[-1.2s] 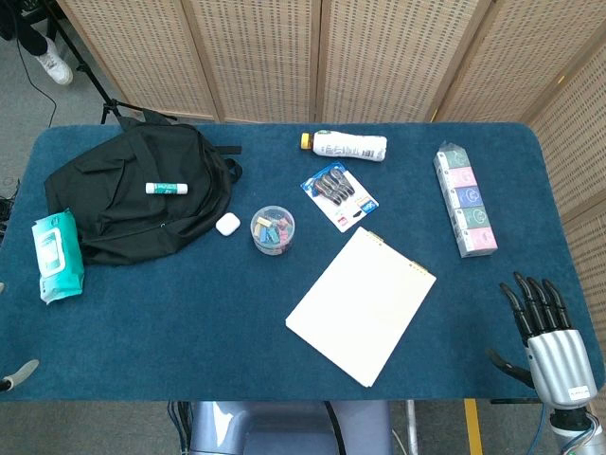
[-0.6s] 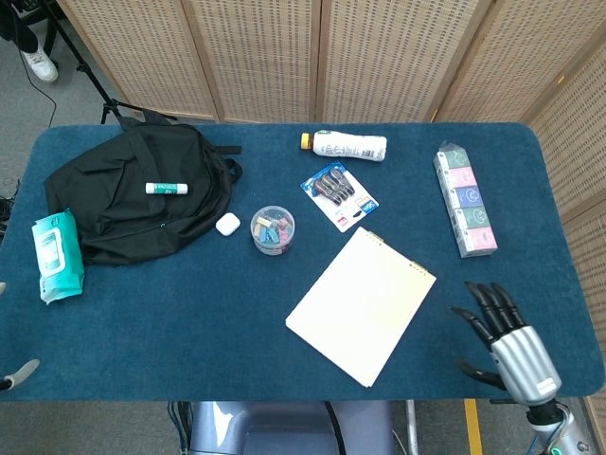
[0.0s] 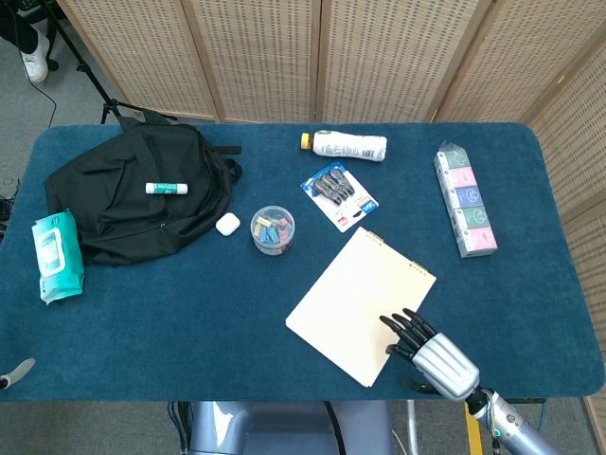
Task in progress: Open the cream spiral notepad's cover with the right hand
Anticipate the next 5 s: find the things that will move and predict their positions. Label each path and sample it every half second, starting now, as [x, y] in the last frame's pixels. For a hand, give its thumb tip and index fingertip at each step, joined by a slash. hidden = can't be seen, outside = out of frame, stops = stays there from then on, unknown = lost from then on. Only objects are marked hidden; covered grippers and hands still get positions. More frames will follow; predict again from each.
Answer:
right robot hand: [407, 382]/[387, 352] [401, 379]/[385, 360] [394, 380]/[377, 368] [387, 379]/[370, 370] [382, 375]/[366, 368] [377, 372]/[361, 363] [369, 364]/[355, 351] [362, 357]/[348, 340] [358, 354]/[345, 341] [357, 353]/[348, 346] [351, 366]/[343, 361]

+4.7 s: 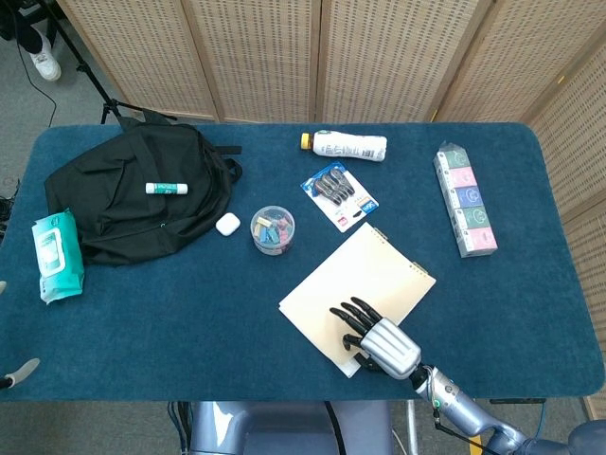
cream spiral notepad: [357, 298] [351, 318] [346, 332] [343, 340] [340, 355] [338, 357] [337, 358] [345, 338] [359, 315] [368, 303] [366, 308]
right robot hand: [356, 355]/[347, 349] [347, 373]/[340, 369] [343, 389]/[329, 382] [341, 399]/[325, 392] [341, 414]/[325, 411] [329, 404]/[316, 397] [336, 340]/[328, 322] [381, 280]/[386, 263] [428, 232]/[442, 216] [456, 223]/[470, 201] [449, 228]/[487, 181]

